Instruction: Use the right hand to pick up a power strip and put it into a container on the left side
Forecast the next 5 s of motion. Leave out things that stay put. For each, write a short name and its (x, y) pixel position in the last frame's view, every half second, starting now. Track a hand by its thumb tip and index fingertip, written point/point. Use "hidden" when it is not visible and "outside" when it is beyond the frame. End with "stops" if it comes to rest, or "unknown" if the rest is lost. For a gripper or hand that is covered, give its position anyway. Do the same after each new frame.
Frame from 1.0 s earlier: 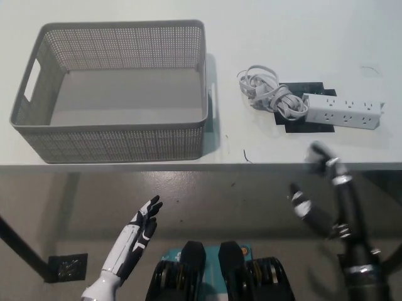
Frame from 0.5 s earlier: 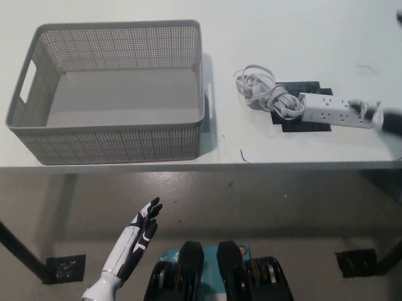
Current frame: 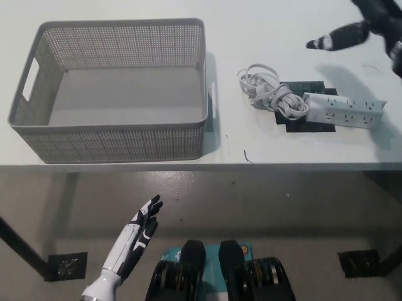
white power strip with bundled cord: (312, 103) (312, 103) (312, 103) (312, 103) (312, 103) (311, 104) (298, 106) (271, 107) (280, 73) (276, 13) (192, 3)
left robot hand: (155, 218)/(159, 195) (155, 221)/(159, 194) (154, 223)/(157, 193) (152, 222)/(156, 191) (154, 222)/(157, 189) stops
right robot hand: (307, 45)/(333, 0) (283, 70)/(271, 10) (274, 76)/(260, 27) (286, 84)/(272, 35) (291, 110)/(278, 69) (293, 128)/(286, 86) (280, 125)/(282, 87) (250, 96)/(266, 81) (265, 39)/(281, 39) (267, 0)/(283, 0) (160, 0)/(176, 0)

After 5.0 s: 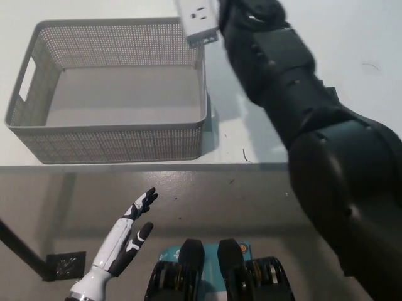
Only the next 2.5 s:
white power strip with bundled cord: (192, 3) (135, 24) (139, 95) (132, 106) stops
left robot hand: (151, 223)/(155, 187) (155, 225)/(160, 190) (159, 223)/(164, 187) (161, 219)/(166, 184) (161, 221)/(166, 188) (160, 224)/(165, 193)
right robot hand: (160, 0)/(176, 0) (107, 0)/(116, 0) (124, 70)/(128, 11) (156, 75)/(153, 9) outside outside

